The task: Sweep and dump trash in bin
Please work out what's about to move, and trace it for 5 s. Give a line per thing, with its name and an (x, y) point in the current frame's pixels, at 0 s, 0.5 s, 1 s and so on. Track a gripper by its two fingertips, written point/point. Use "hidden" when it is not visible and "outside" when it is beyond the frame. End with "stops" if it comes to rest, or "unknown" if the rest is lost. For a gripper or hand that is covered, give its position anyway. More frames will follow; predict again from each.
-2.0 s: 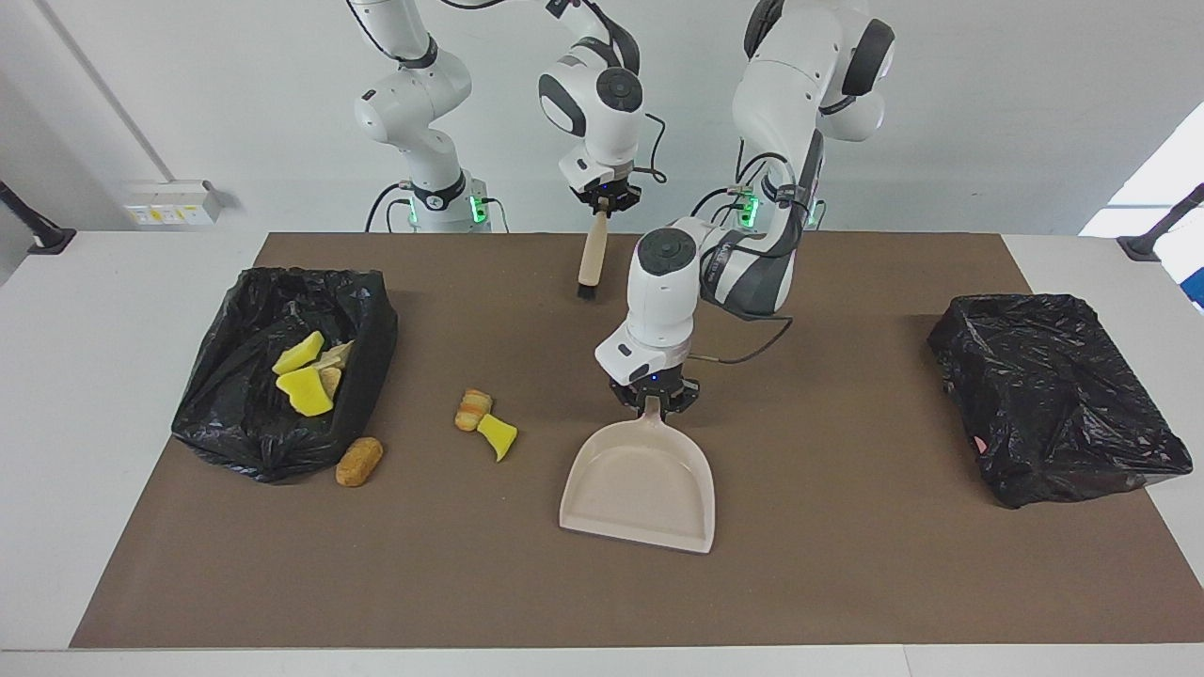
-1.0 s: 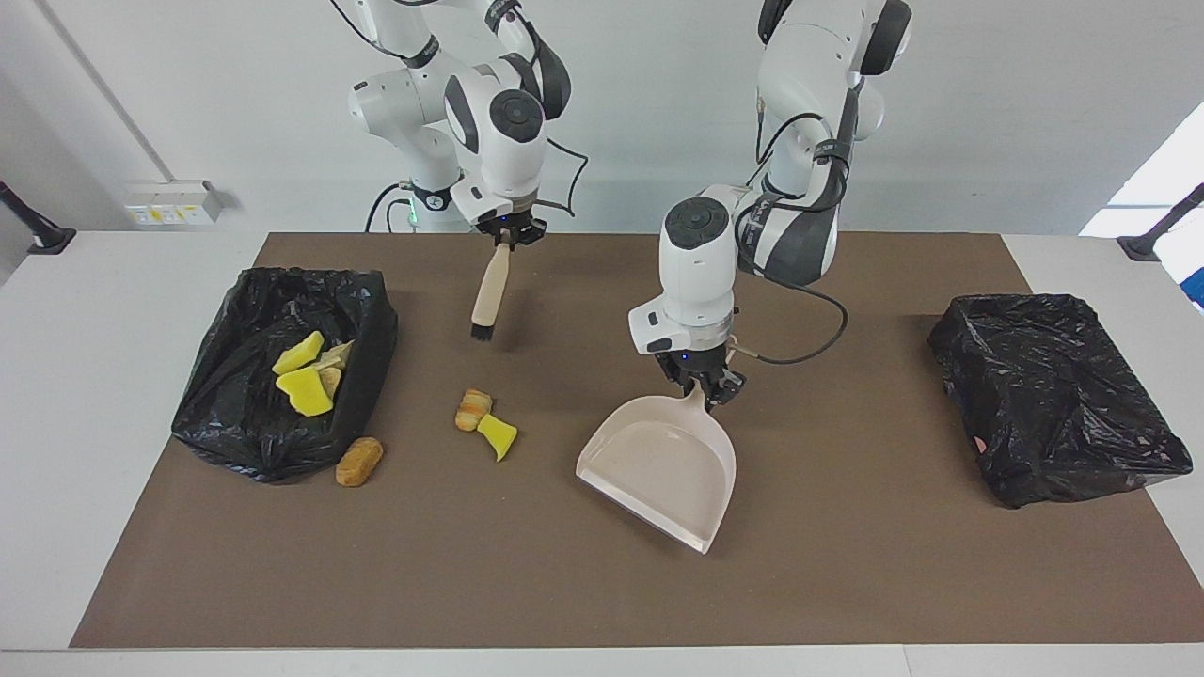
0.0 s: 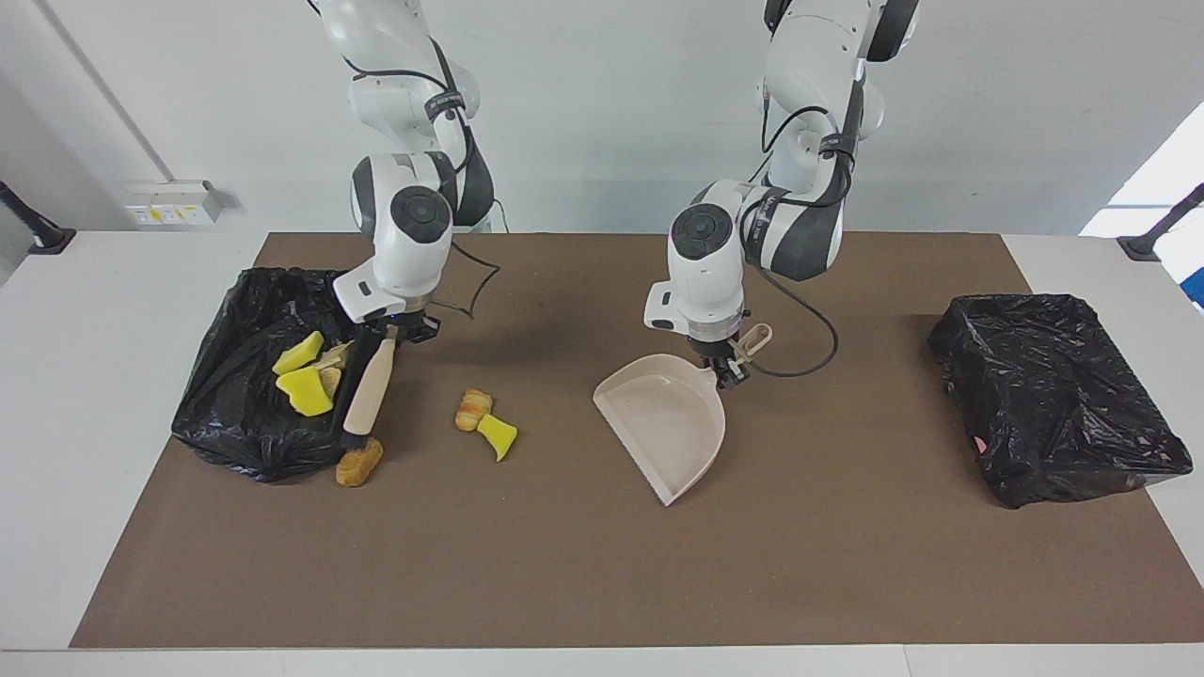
beige dustpan: (666, 419) (657, 393) (657, 391) (657, 391) (657, 391) (658, 387) (660, 382) (660, 378) stops
beige hand brush with black bristles: (373, 384) (384, 419) (446, 406) (416, 413) (390, 434) (447, 436) (511, 412) (530, 401) (572, 372) (562, 349) (504, 345)
brown oval bread roll: (359, 461) (356, 464) (395, 468) (424, 461) (425, 459) (470, 437) (535, 414) (556, 408) (615, 389) (651, 377) (652, 373)
small striped croissant: (472, 408) (472, 408) (472, 408) (497, 401) (497, 401) (497, 401) (524, 382) (529, 371) stops
yellow and green sponge piece: (497, 436) (497, 436) (497, 436) (504, 436) (504, 436) (504, 436) (558, 418) (577, 416) (636, 409) (671, 403) (669, 400)
robot's left gripper: (708, 363)/(718, 376) (704, 353)/(714, 365) (705, 352)/(714, 364) (705, 352)/(715, 364) (705, 352)/(715, 365) (707, 347)/(717, 360) (709, 344)/(718, 356) stops
robot's right gripper: (364, 363)/(378, 367) (394, 373)/(408, 377) (470, 342)/(484, 344) (382, 369)/(398, 368) (375, 396)/(390, 392) (437, 387)/(450, 382) (501, 360)/(514, 357) (559, 335)/(572, 332) (586, 314)/(599, 310) (509, 298)/(523, 298) (500, 300)/(513, 301)

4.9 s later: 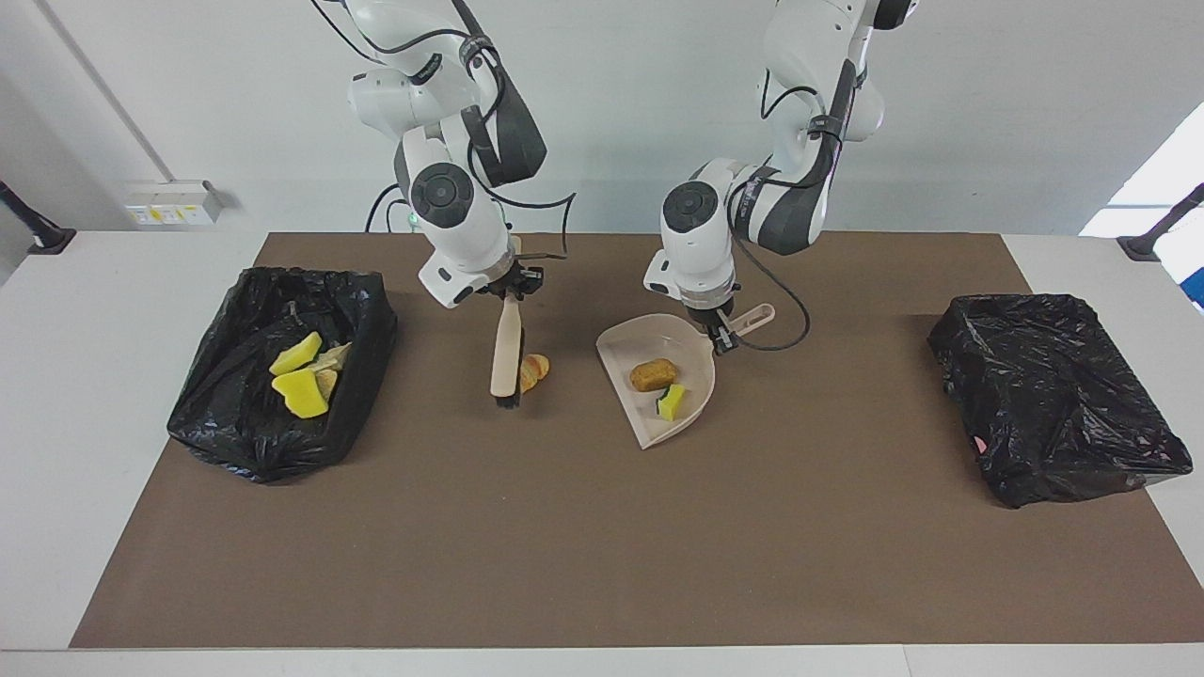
beige dustpan: (662, 372) (662, 367) (662, 365) (662, 365) (666, 366) (681, 364) (728, 351) (808, 338) (936, 332) (1041, 322) (1096, 338)
beige hand brush with black bristles: (508, 346) (493, 342) (613, 327) (617, 327) (599, 319) (591, 307) (608, 284) (645, 264) (659, 274) stops
brown oval bread roll: (653, 374) (651, 370) (653, 369) (657, 369) (660, 370) (677, 368) (723, 355) (804, 340) (932, 334) (1035, 325) (1083, 342)
small striped croissant: (529, 372) (529, 372) hidden (615, 344) (624, 347) (642, 345) (685, 331) (762, 317) (885, 312) (985, 304) (1041, 317)
yellow and green sponge piece: (670, 401) (666, 397) (666, 395) (666, 395) (666, 398) (679, 397) (726, 386) (816, 371) (953, 363) (1059, 354) (1100, 373)
robot's left gripper: (713, 340)/(720, 353) (713, 337)/(719, 350) (713, 337)/(720, 350) (713, 340)/(720, 353) (715, 344)/(721, 357) (734, 347)/(737, 361) (782, 337)/(787, 351) (865, 310)/(875, 325) (987, 303)/(1000, 318) (1137, 287)/(1155, 300) outside
robot's right gripper: (501, 295)/(514, 297) (529, 299)/(542, 299) (600, 289)/(613, 286) (602, 279)/(614, 276) (597, 268)/(609, 265) (568, 271)/(581, 269) (592, 245)/(605, 244) (634, 227)/(647, 226) (655, 239)/(666, 239) (651, 247)/(670, 246) (635, 231)/(682, 231)

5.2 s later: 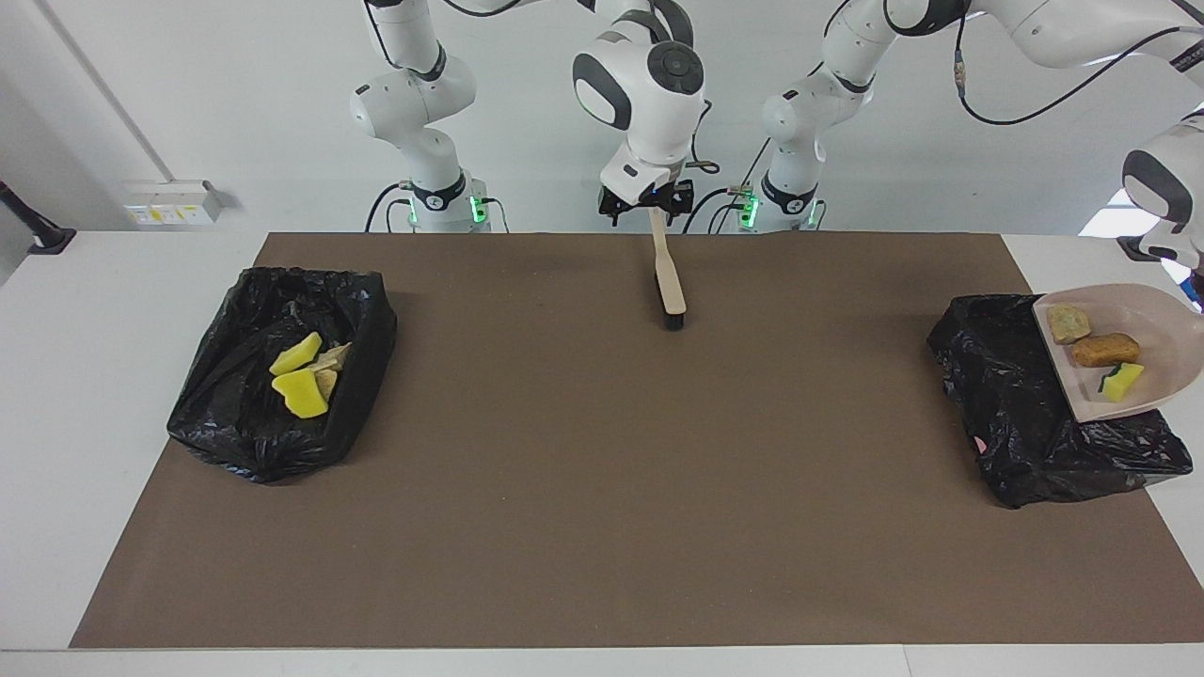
beige dustpan: (1121, 346) (1134, 344) (1154, 328) (1151, 326) (1142, 330) (1144, 324) (1136, 322) (969, 368) (838, 385) (769, 408) (726, 434)
brown oval bread roll: (1104, 350) (1066, 374) (1057, 412) stops
small striped croissant: (1067, 323) (1013, 338) (1005, 340) (1005, 340) (1005, 340) (1005, 340) (1005, 340) hidden (1005, 340) stops
yellow and green sponge piece: (1119, 382) (1109, 385) (1135, 368) (1133, 365) (1110, 373) (1076, 382) stops
robot's left gripper: outside outside outside outside outside outside (1193, 258)/outside (1026, 311)/(1044, 325) (869, 322)/(889, 331) (777, 343)/(797, 347) (719, 369)/(738, 371)
robot's right gripper: (618, 223)/(668, 223) (553, 207)/(609, 199) (454, 227)/(514, 211) (384, 222)/(450, 211) (297, 226)/(365, 224) (263, 228)/(331, 229) stops

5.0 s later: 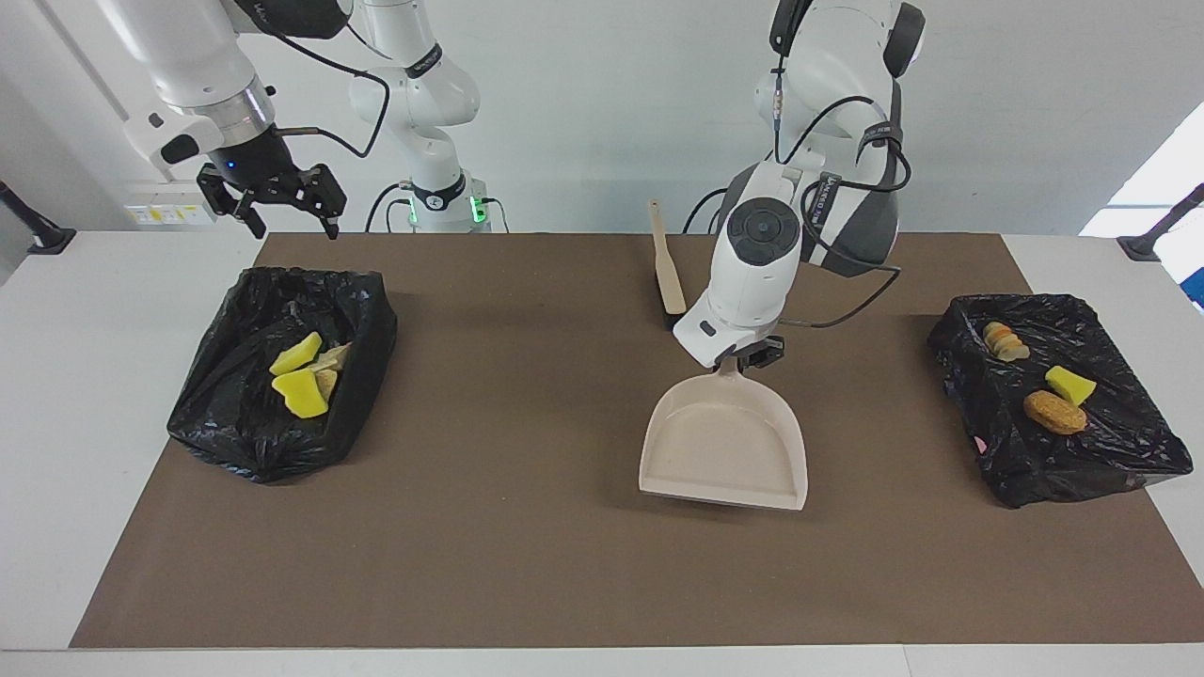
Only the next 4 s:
beige dustpan: (724, 434) (715, 434) (683, 457) stops
robot's left gripper: (718, 370)/(738, 371) (695, 377)/(714, 379) (676, 399)/(695, 401) (675, 400)/(700, 402) (685, 391)/(741, 393) (760, 341)/(821, 343) (857, 264)/(922, 267) (897, 218)/(967, 222) (921, 221)/(991, 223)

